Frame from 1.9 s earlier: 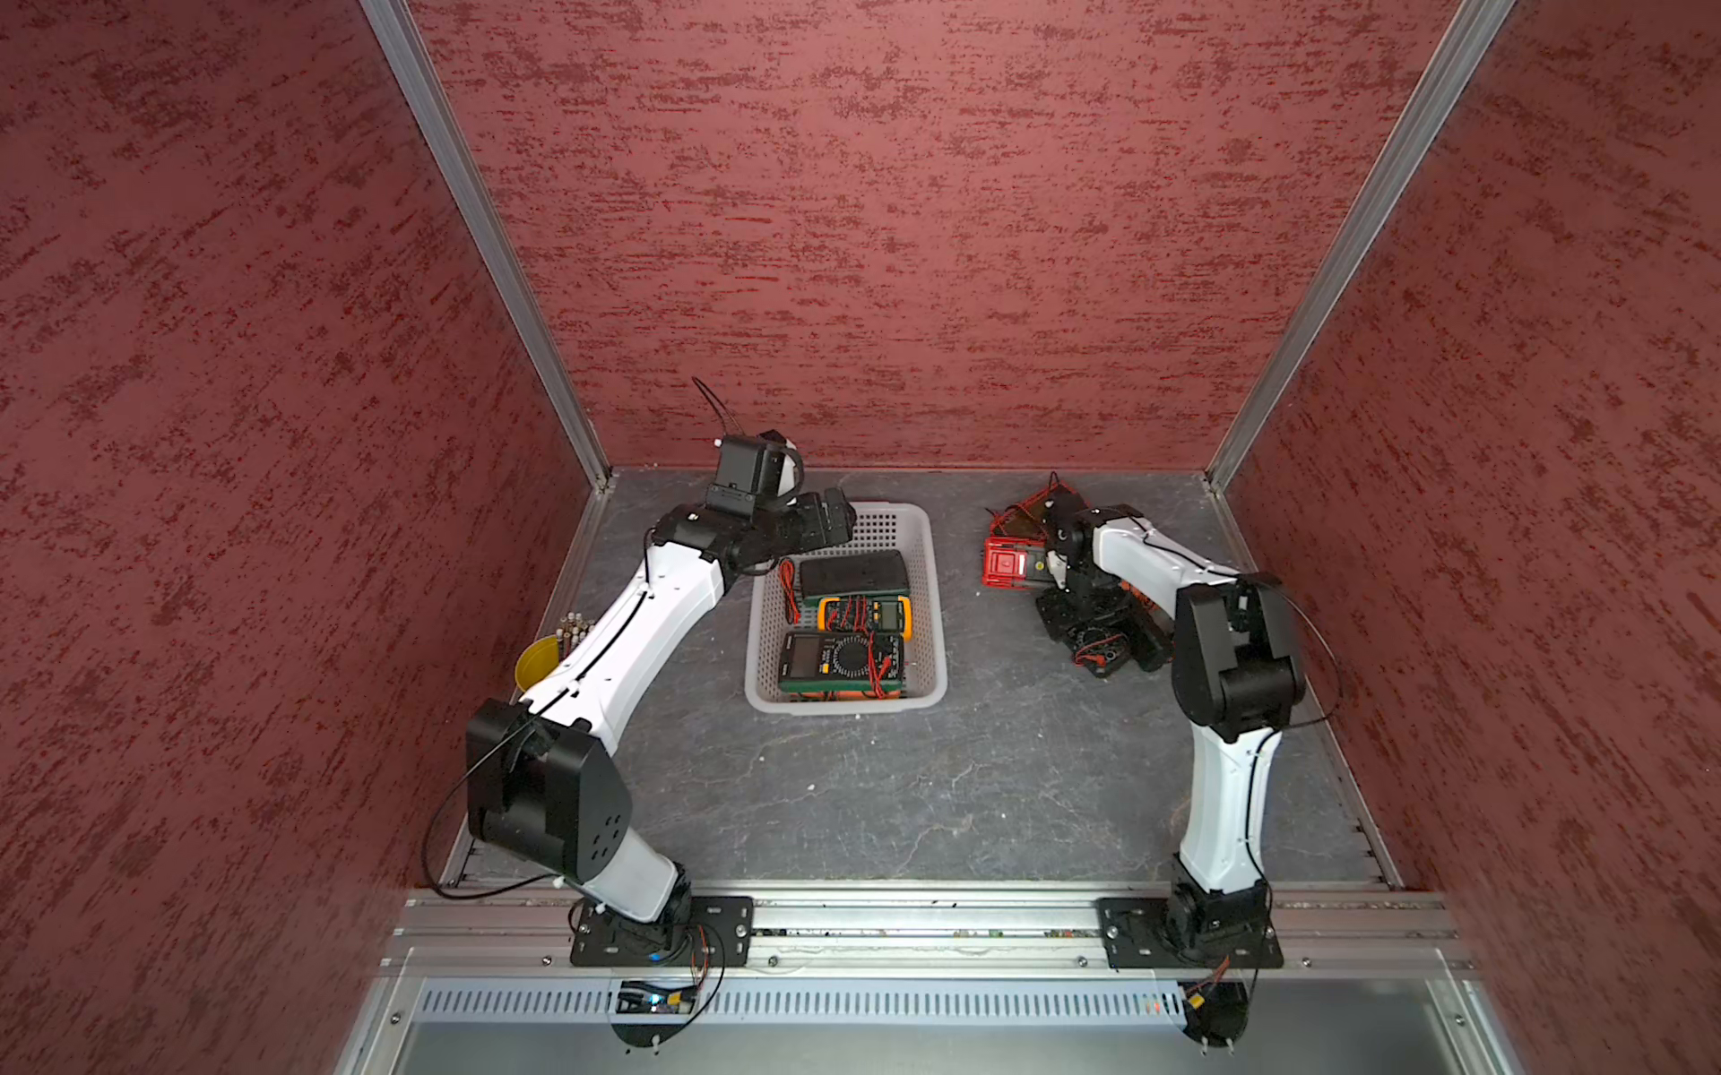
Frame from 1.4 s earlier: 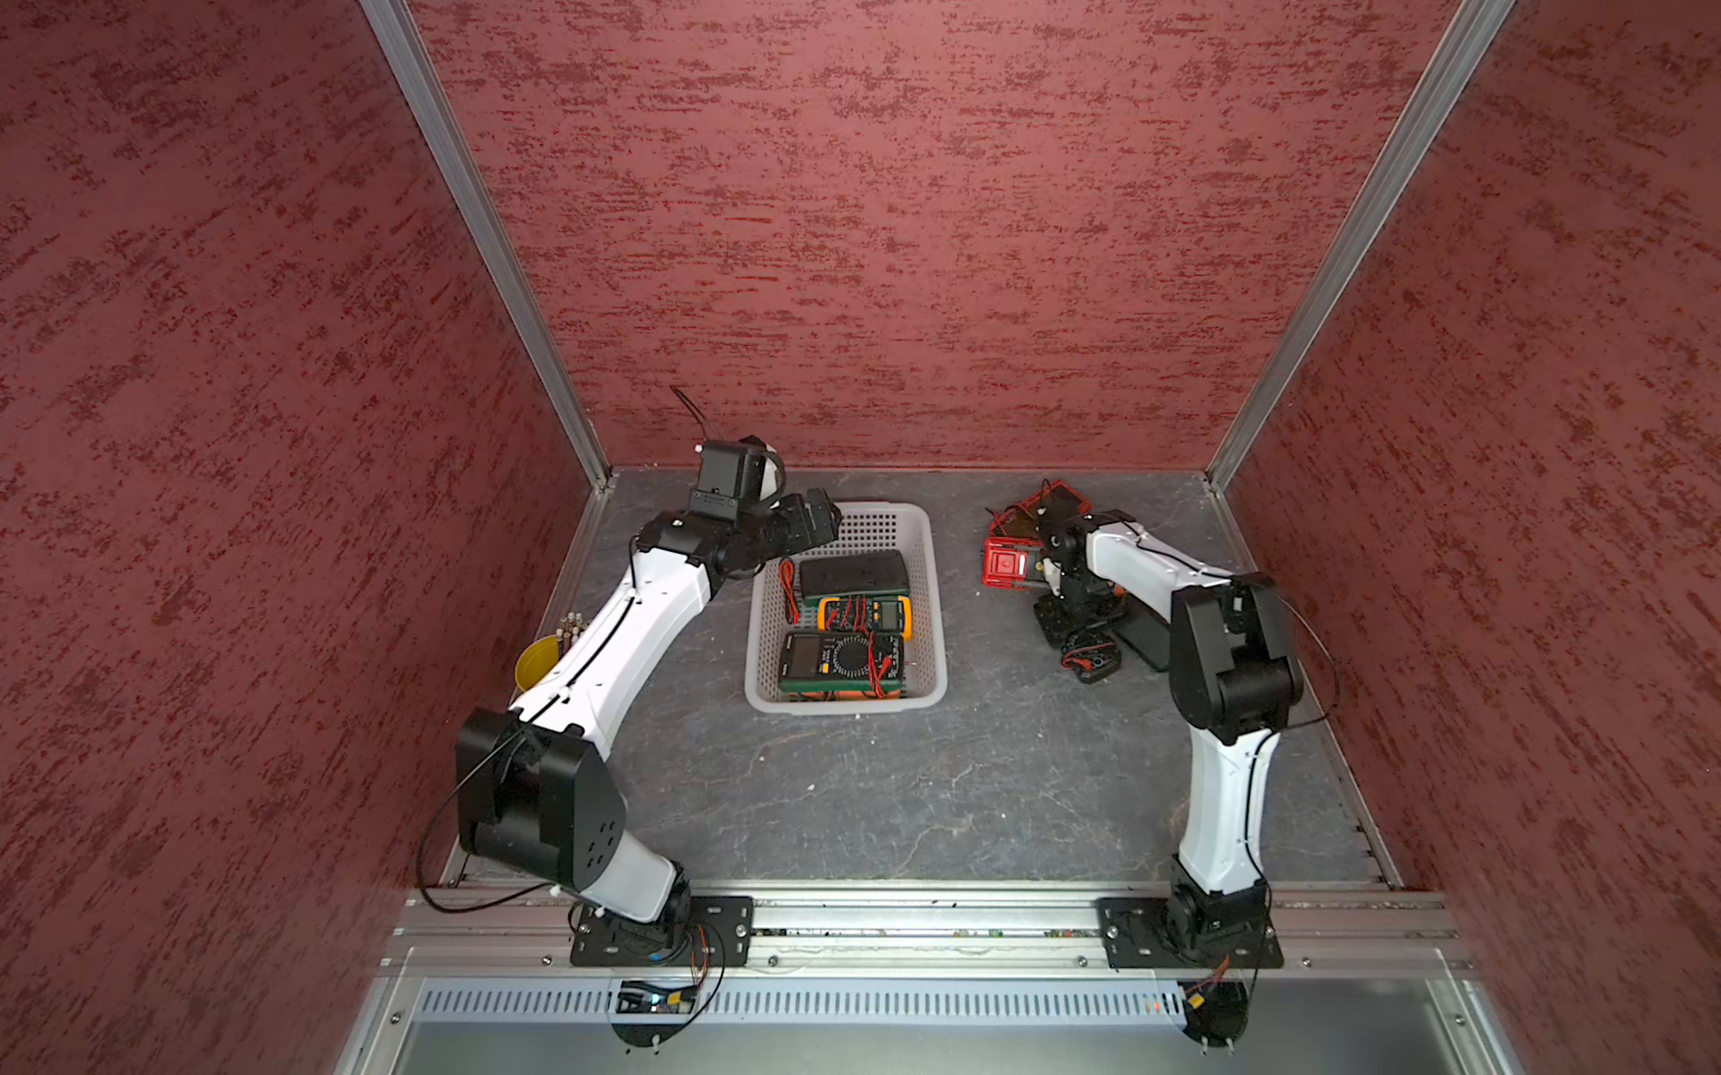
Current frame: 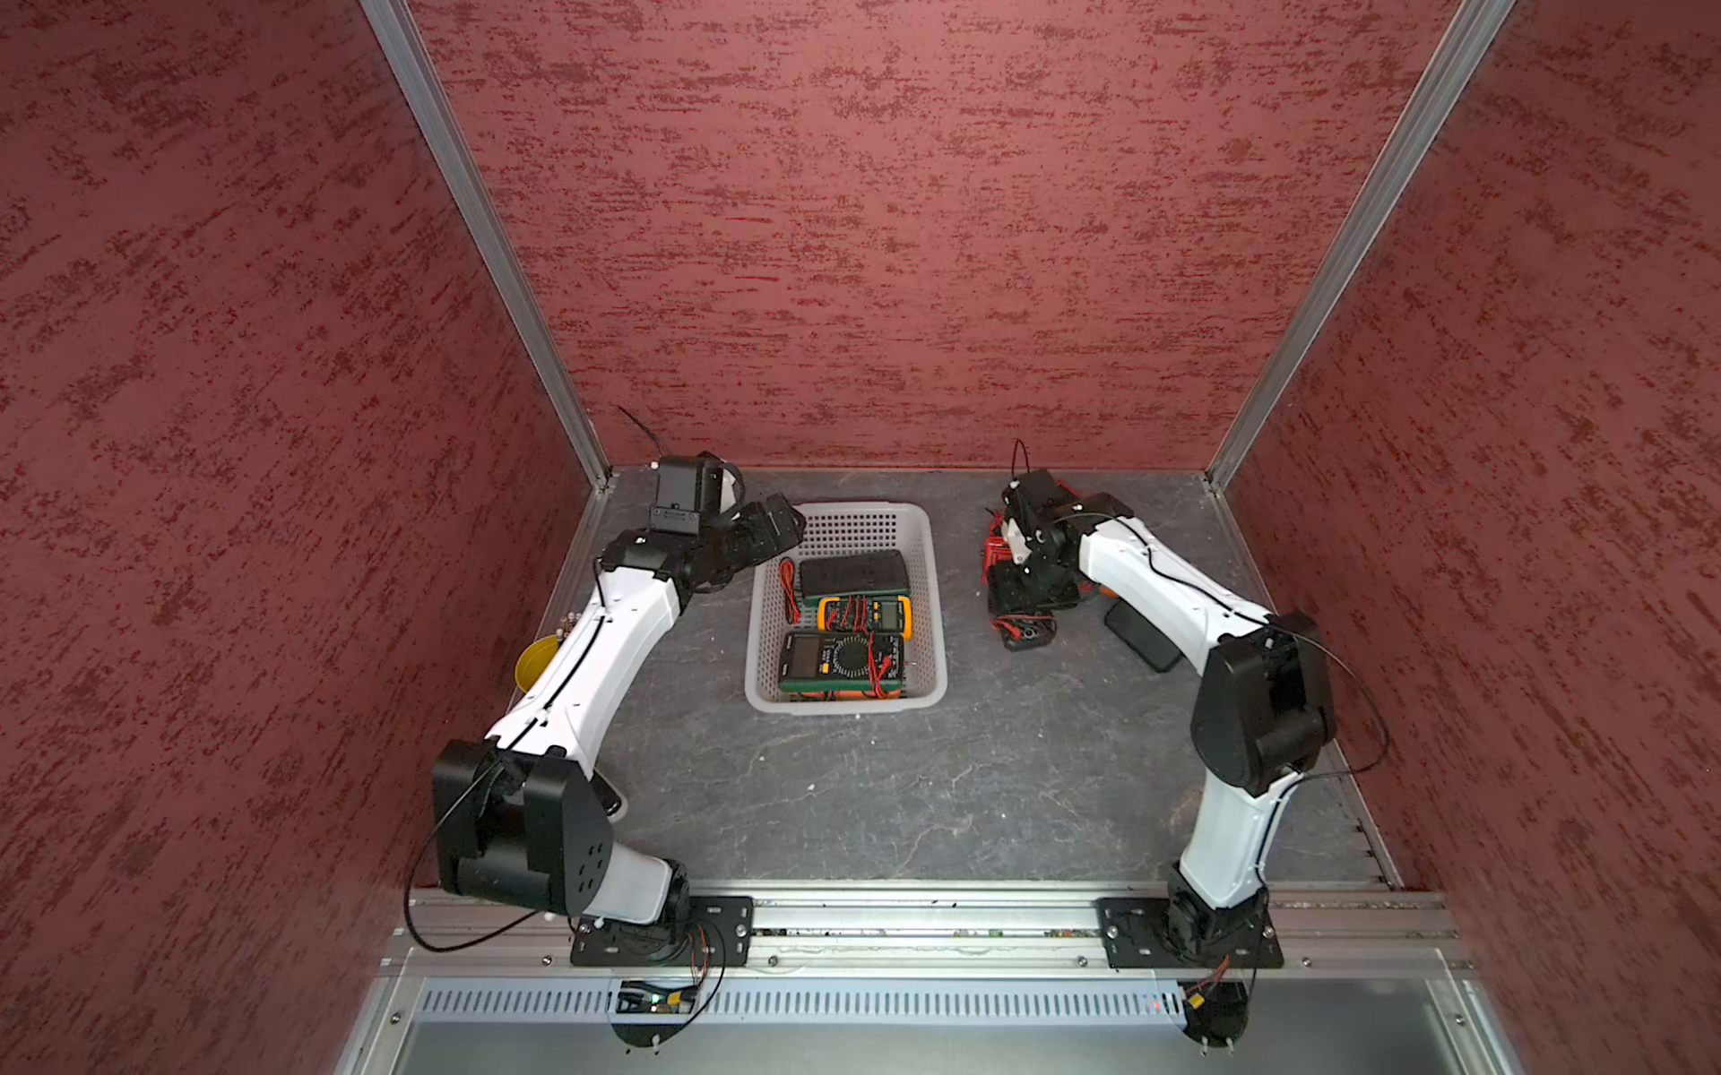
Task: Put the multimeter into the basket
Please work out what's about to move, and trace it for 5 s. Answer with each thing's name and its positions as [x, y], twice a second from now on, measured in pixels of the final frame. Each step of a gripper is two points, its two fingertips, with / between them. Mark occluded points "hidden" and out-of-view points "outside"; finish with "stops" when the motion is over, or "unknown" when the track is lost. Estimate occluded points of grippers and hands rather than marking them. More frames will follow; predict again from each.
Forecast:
small black multimeter with wrapped leads: [1022, 621] [918, 570] [846, 573] [816, 575] [804, 570] stops
robot's left gripper: [747, 550]/[802, 521] [733, 582]/[786, 550] [704, 610]/[756, 570] [705, 613]/[757, 572] [708, 613]/[759, 572] [706, 611]/[757, 571] [700, 588]/[752, 550] [745, 564]/[802, 539] stops
robot's right gripper: [993, 609]/[1035, 605] [894, 534]/[936, 539] [820, 568]/[861, 571] [796, 559]/[835, 563] [780, 568]/[836, 572] [786, 548]/[843, 551] [918, 477]/[983, 487] [1133, 588]/[1187, 627] [1143, 576]/[1191, 606] [1137, 583]/[1183, 609] [1119, 600]/[1152, 626]

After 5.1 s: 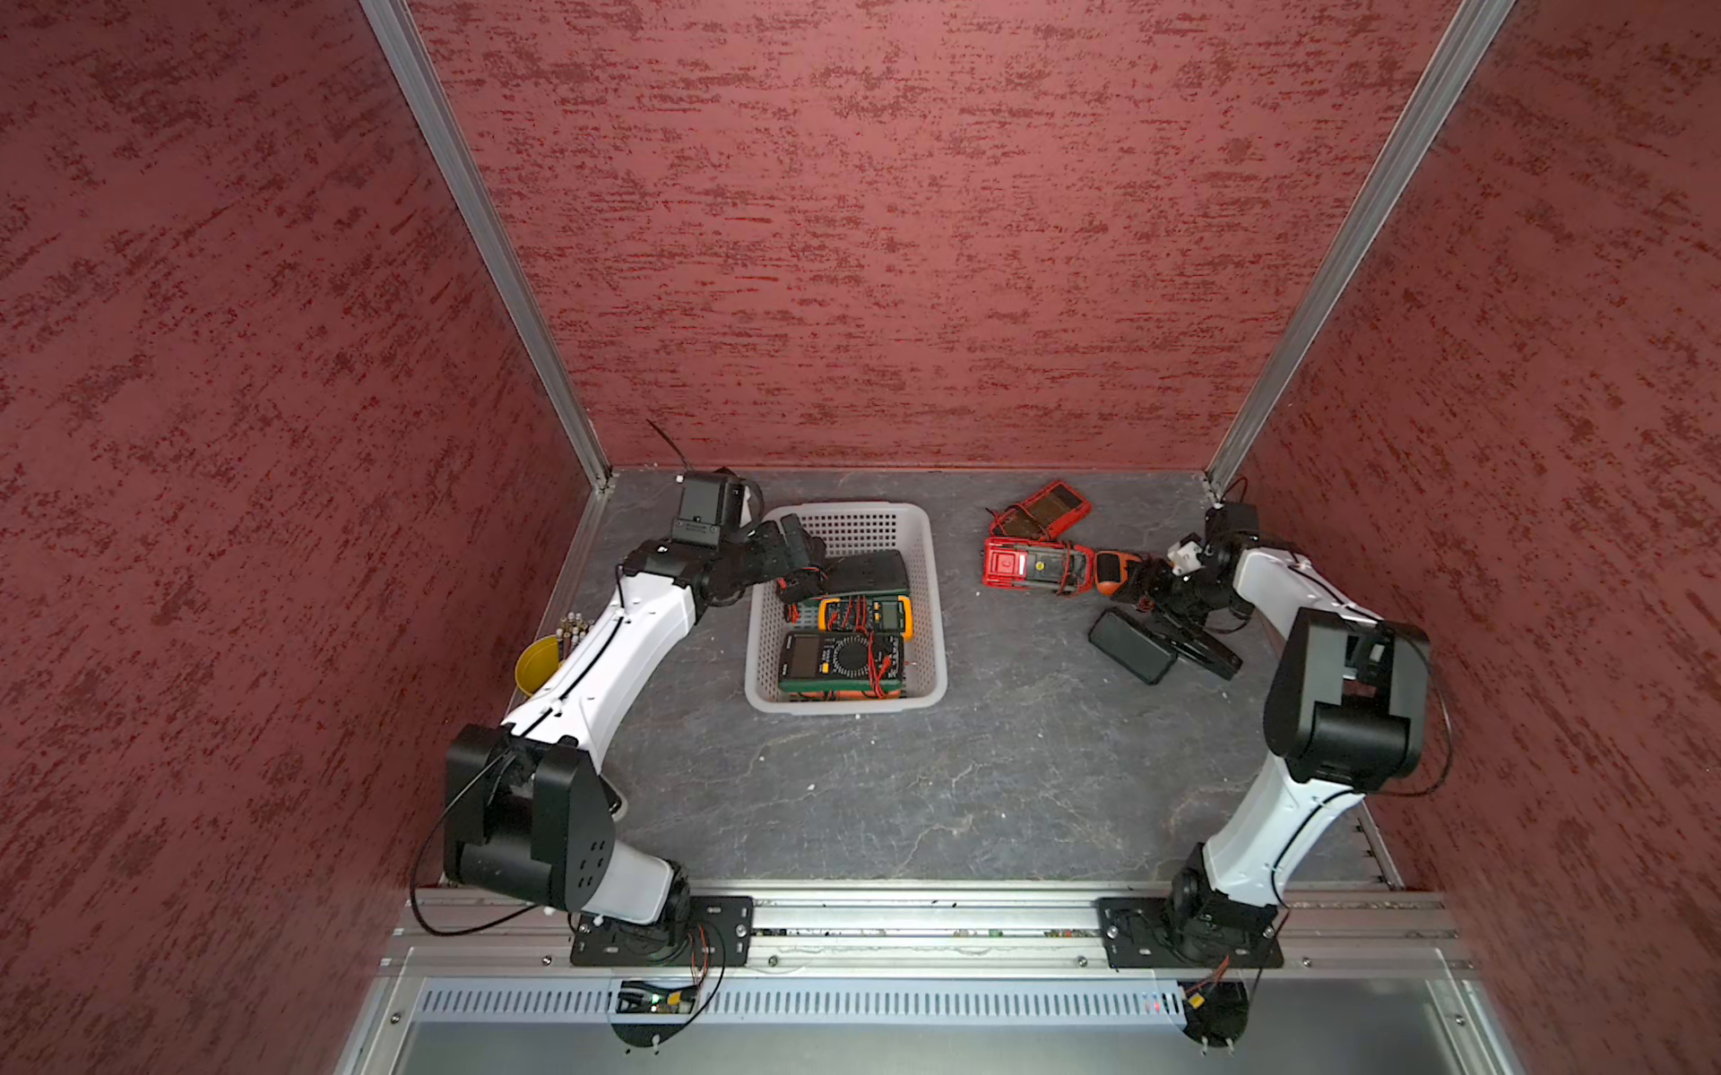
black multimeter with red probes: [1129, 645] [1108, 653] [1108, 653] [1104, 667] [1097, 682] [1085, 696] [1074, 706] [1045, 719] stops
robot's right gripper: [1112, 597]/[1144, 624] [1079, 598]/[1111, 622] [1080, 590]/[1125, 615] [1082, 621]/[1126, 644] [1070, 640]/[1111, 668] [1051, 664]/[1093, 688] [1032, 671]/[1079, 693] [1006, 696]/[1052, 710] [1003, 672]/[1069, 684] [1008, 717]/[1073, 720] [1015, 721]/[1060, 723]

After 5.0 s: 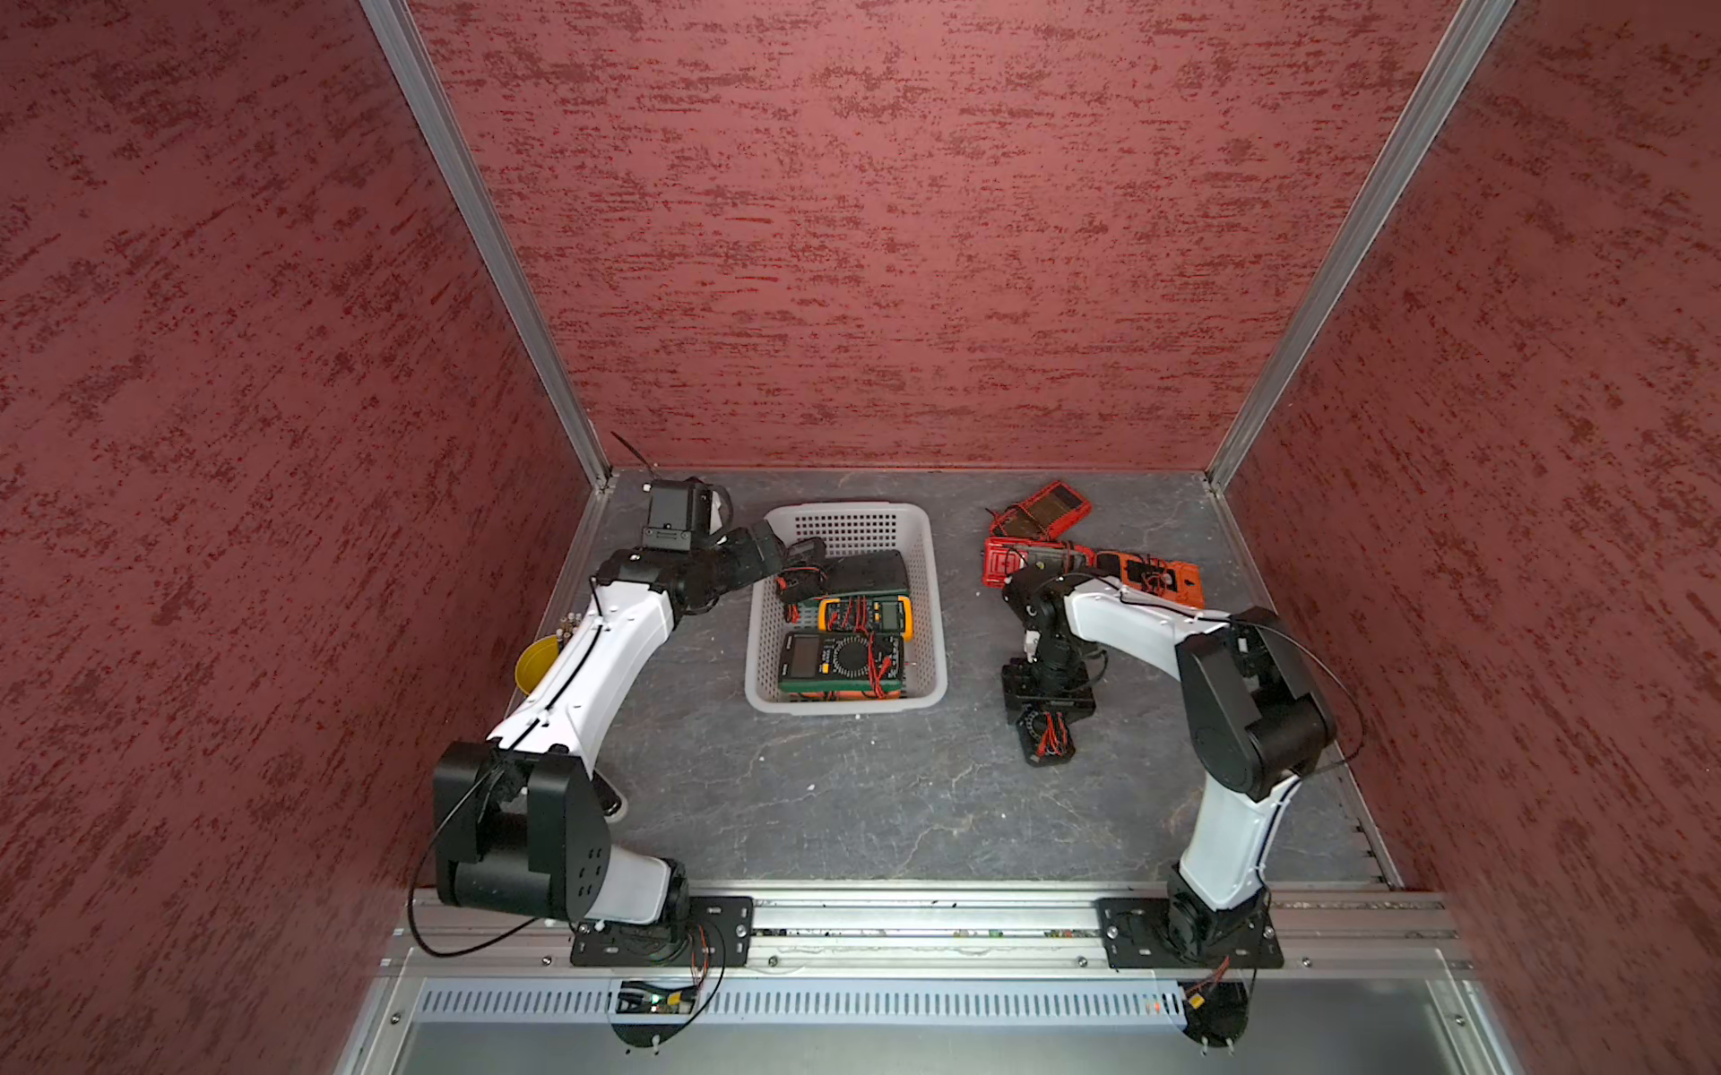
black multimeter with red probes: [1043, 723] [1016, 639] [970, 578] [916, 575] [902, 597] [901, 604] [899, 609] [896, 578] stops
robot's right gripper: [1013, 721]/[1061, 723] [1001, 659]/[1047, 664] [947, 552]/[994, 559] [885, 568]/[930, 570] [883, 588]/[927, 588] [879, 597]/[922, 596] [878, 605]/[920, 604] [877, 568]/[918, 570] [874, 558]/[915, 560] [861, 545]/[919, 548] [926, 451]/[991, 458]

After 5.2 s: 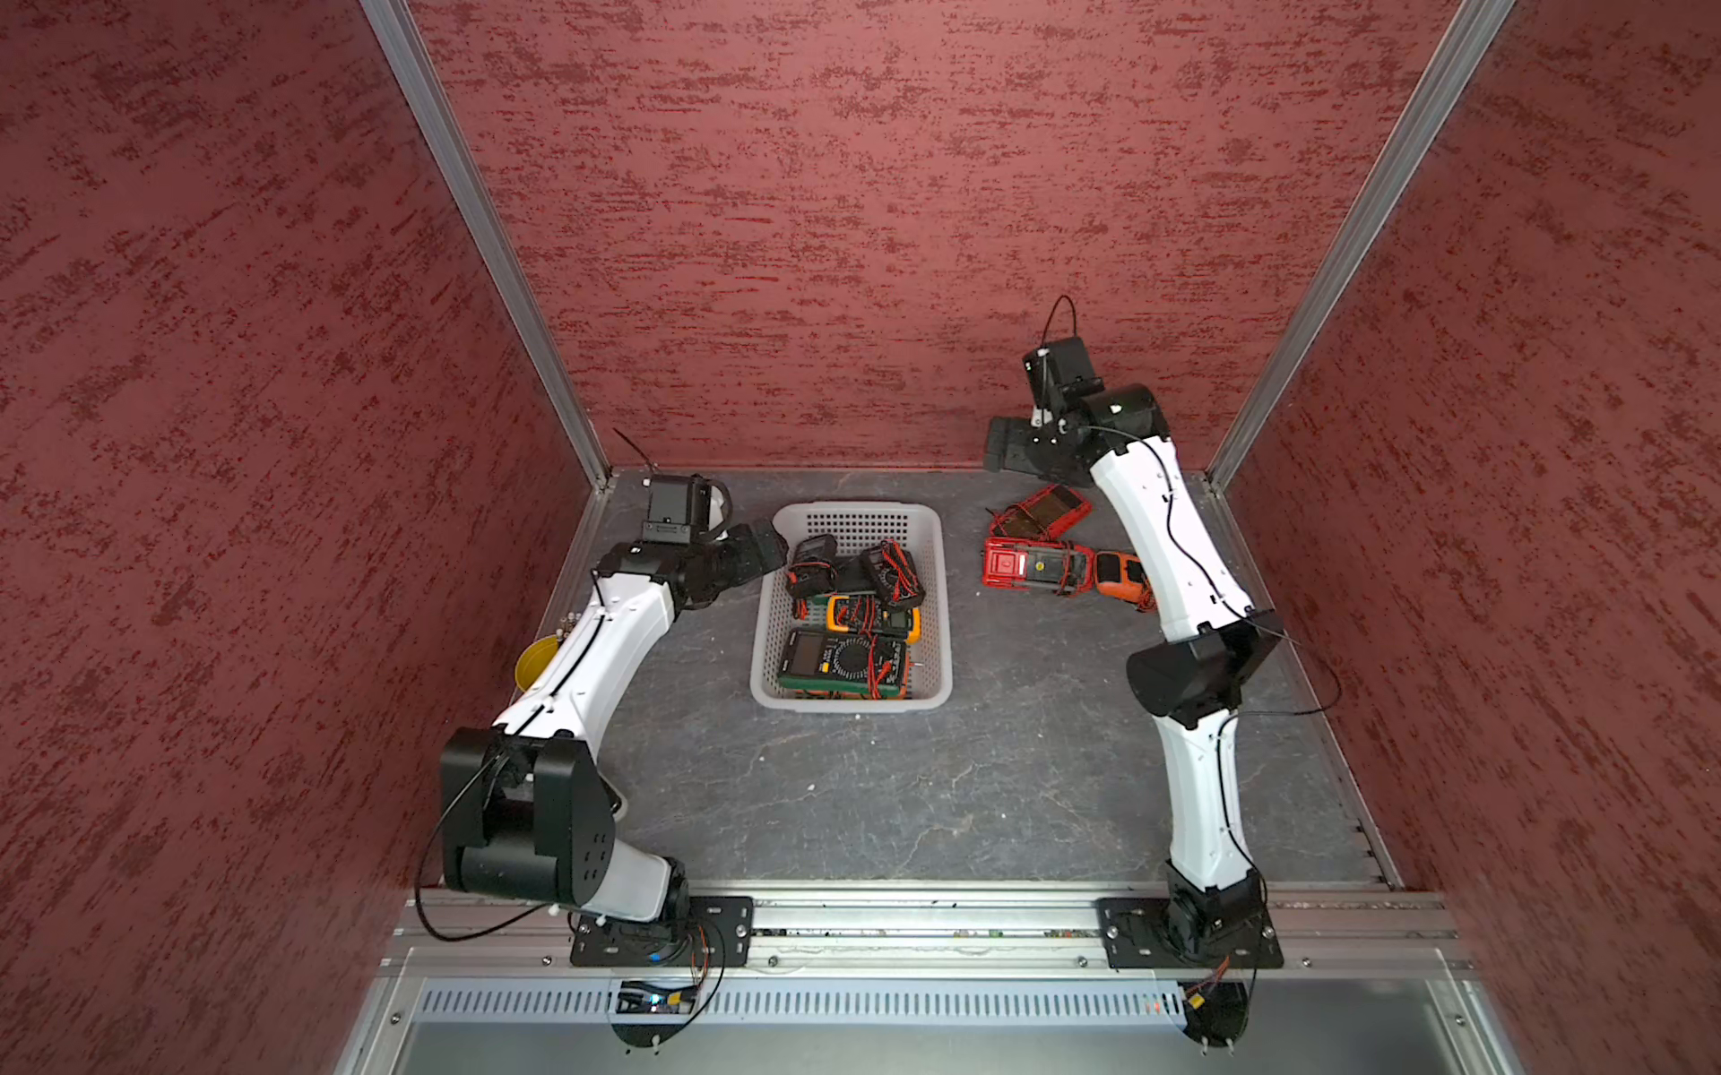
orange clamp multimeter: [1145, 578] [1145, 578] [1145, 580] [1145, 588] [1138, 604] [1137, 605] [1137, 605] [1137, 605] [1127, 627] [1061, 678] [1049, 682]
robot's left gripper: [729, 573]/[786, 546] [726, 572]/[783, 545] [730, 576]/[787, 550] [732, 581]/[790, 555] [734, 577]/[792, 551] [735, 580]/[793, 554] [735, 580]/[793, 554] [733, 588]/[791, 562] [734, 582]/[793, 558] [735, 582]/[793, 558] [843, 567]/[904, 593]
robot's right gripper: [995, 455]/[1060, 467] [1124, 504]/[1176, 525] [1146, 526]/[1187, 546] [1154, 562]/[1191, 580] [1126, 586]/[1162, 604] [1077, 628]/[1111, 650] [1122, 533]/[1160, 558] [1140, 535]/[1178, 557] [1125, 592]/[1160, 618] [1036, 629]/[1073, 661] [1045, 621]/[1082, 653]

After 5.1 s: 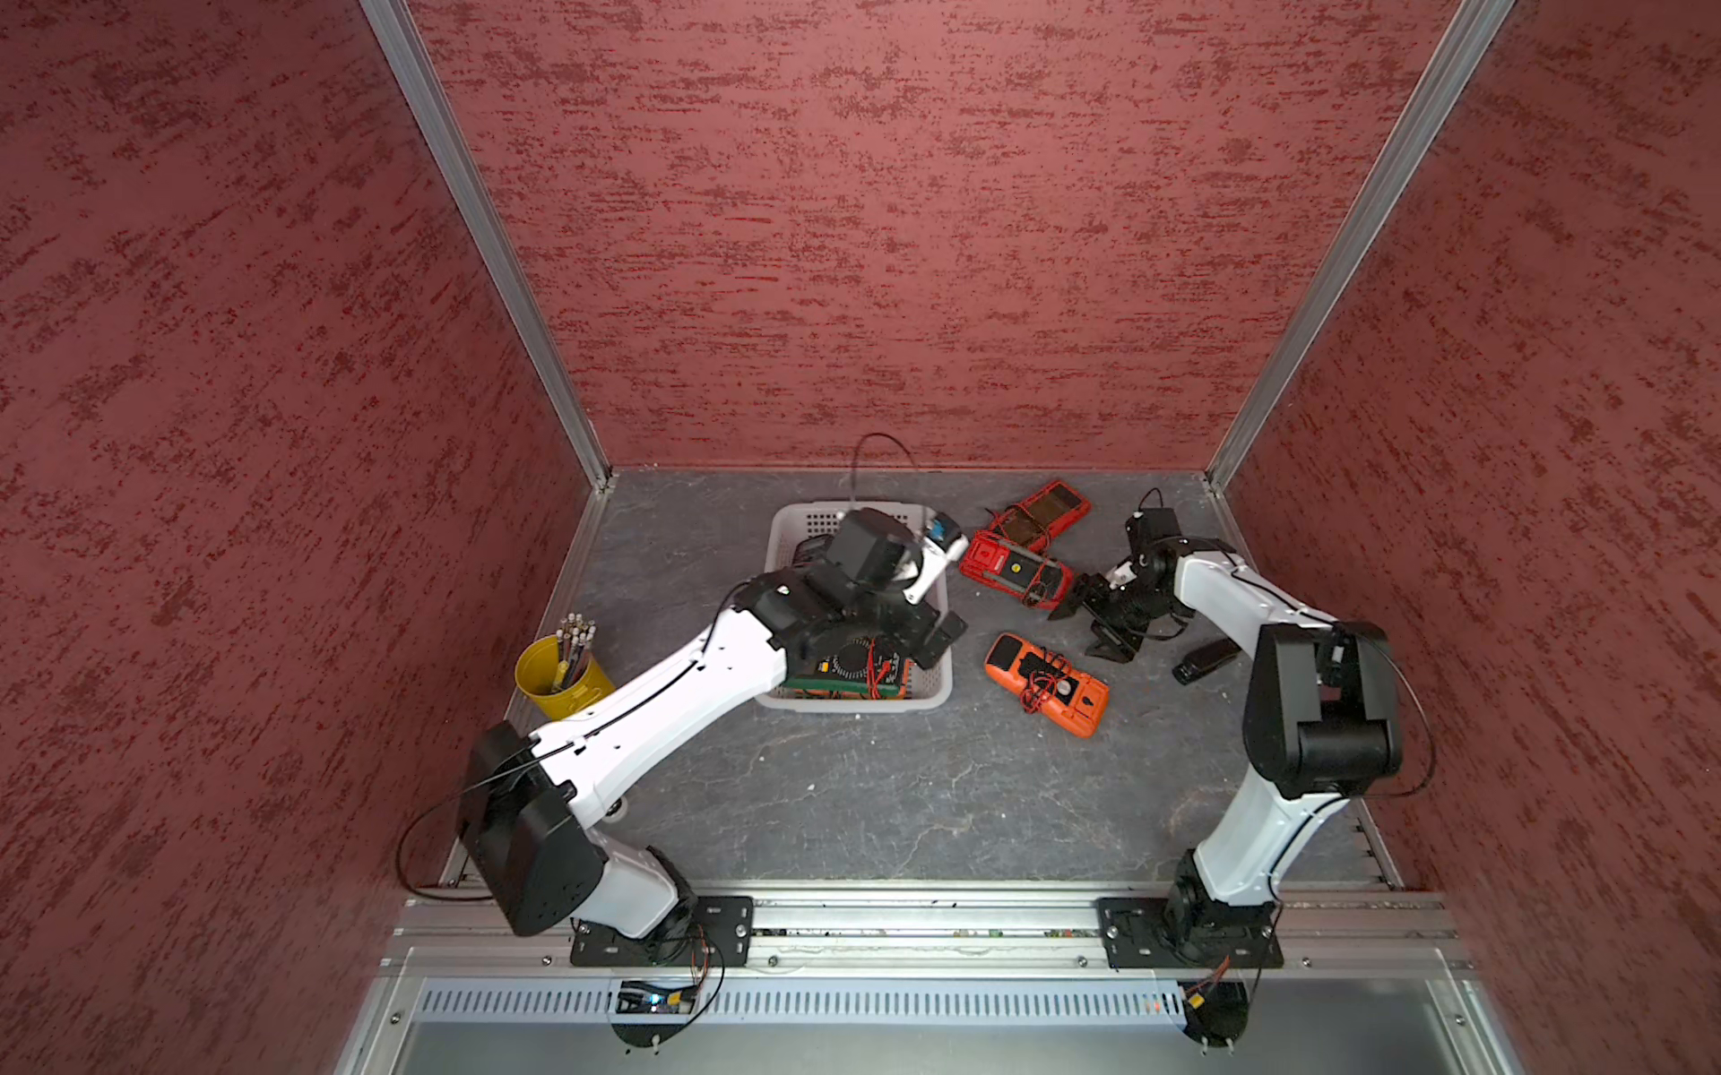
orange clamp multimeter: [1046, 683] [1049, 683] [1054, 685] [1045, 693] [1045, 695] [1050, 696] [1051, 696] [1041, 693] [1038, 691] [1048, 685] [1041, 647]
robot's left gripper: [910, 580]/[963, 629] [1016, 660]/[1046, 728] [976, 643]/[1010, 701] [968, 617]/[1007, 668] [969, 625]/[1010, 674] [968, 620]/[1012, 669] [974, 645]/[1017, 696] [959, 646]/[1003, 694] [955, 658]/[998, 706] [957, 654]/[1002, 700] [964, 583]/[1025, 619]
robot's right gripper: [1050, 618]/[1085, 651] [1060, 630]/[1090, 664] [1052, 645]/[1077, 677] [1047, 670]/[1067, 706] [1048, 673]/[1071, 705] [1061, 642]/[1090, 671] [1047, 656]/[1070, 685] [1039, 663]/[1052, 693] [1032, 650]/[1044, 671] [1032, 684]/[1048, 699] [1053, 630]/[1076, 640]

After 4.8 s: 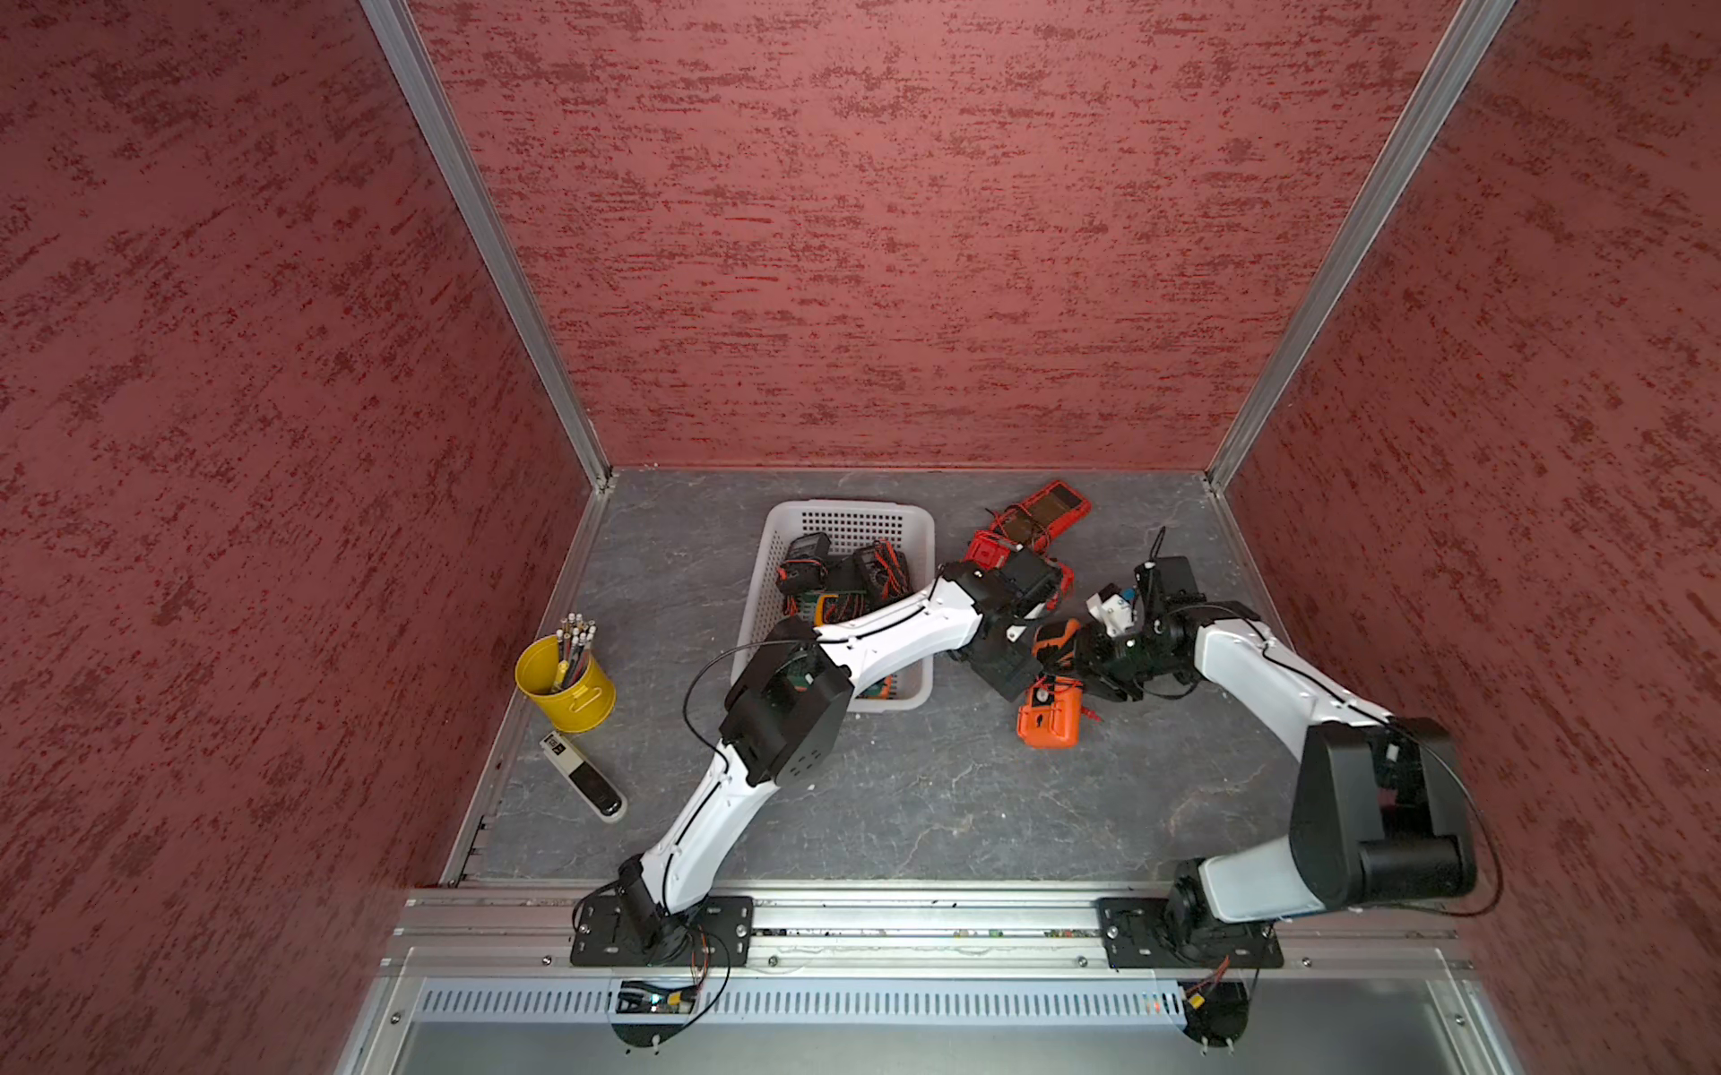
black multimeter with red probes: [882, 572] [882, 572] [882, 572] hidden [882, 562] [882, 562] [882, 562] [892, 552] [890, 556] [895, 549] [902, 544]
orange clamp multimeter: [1054, 683] [1012, 603] [904, 564] hidden hidden hidden hidden [839, 621] stops
robot's left gripper: [966, 642]/[1015, 684] [877, 537]/[949, 546] [712, 569]/[775, 535] [648, 588]/[699, 538] stops
robot's right gripper: [1044, 669]/[1064, 682] [1032, 587]/[1060, 590] [885, 564]/[912, 548] [821, 597]/[839, 573] [839, 602]/[851, 577] [836, 609]/[853, 569] [807, 611]/[830, 585] [840, 612]/[854, 603] stops

